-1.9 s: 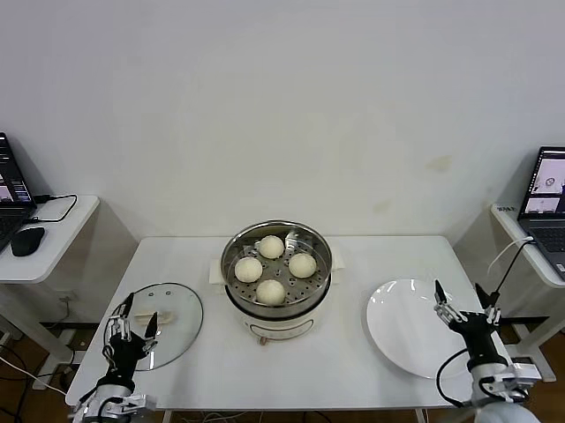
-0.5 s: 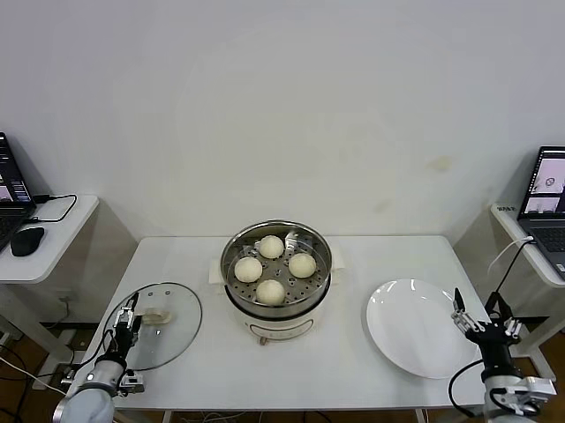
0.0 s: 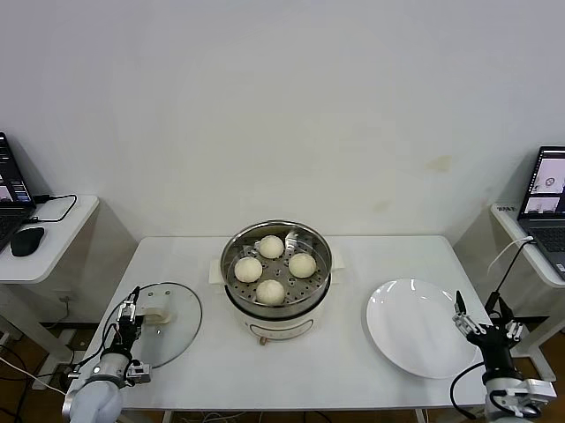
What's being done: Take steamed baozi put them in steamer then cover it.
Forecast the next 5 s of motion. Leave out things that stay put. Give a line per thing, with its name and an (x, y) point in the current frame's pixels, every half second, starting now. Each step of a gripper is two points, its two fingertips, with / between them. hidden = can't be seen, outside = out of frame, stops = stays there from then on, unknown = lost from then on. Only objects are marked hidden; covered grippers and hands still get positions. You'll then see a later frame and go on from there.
glass lid with cream handle: (152, 325) (152, 324) (151, 323) (145, 324) (140, 313) (132, 290) (161, 273) (207, 260) (252, 251) (278, 249) (280, 255)
robot's left gripper: (138, 285)/(144, 306) (136, 284)/(143, 305) (140, 292)/(144, 301) (139, 296)/(139, 298) (132, 287)/(133, 289) (117, 261)/(118, 263) (133, 240)/(134, 242) (190, 228)/(191, 231) (238, 218)/(239, 220) (273, 212)/(273, 214) (273, 222)/(273, 224)
robot's right gripper: (499, 297)/(459, 290) (499, 298)/(459, 291) (498, 299)/(458, 291) (497, 297)/(458, 290) (492, 295)/(453, 289) (491, 296)/(452, 289) (487, 300)/(448, 293) (495, 306)/(454, 298) (494, 308)/(454, 300) (493, 307)/(454, 299) (496, 304)/(457, 296)

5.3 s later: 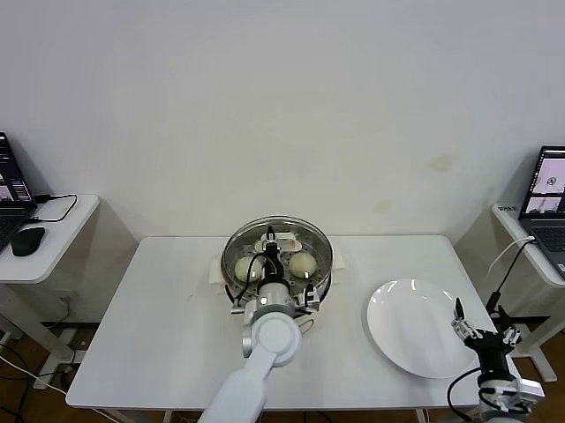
robot's left gripper: (272, 224)/(273, 227) (271, 228)/(271, 230) (269, 229)/(269, 231) (270, 231)/(271, 233) (270, 228)/(271, 234) (269, 223)/(274, 245) (259, 227)/(270, 254) (207, 221)/(237, 246) (168, 269)/(208, 285) (159, 307)/(198, 318) (156, 316)/(196, 325)
robot's right gripper: (499, 305)/(459, 297) (501, 308)/(461, 300) (501, 308)/(461, 300) (502, 309)/(461, 300) (502, 309)/(461, 301) (501, 310)/(461, 302) (496, 310)/(456, 303) (463, 310)/(425, 307) (441, 318)/(404, 317) (440, 324)/(403, 322) (444, 326)/(407, 324)

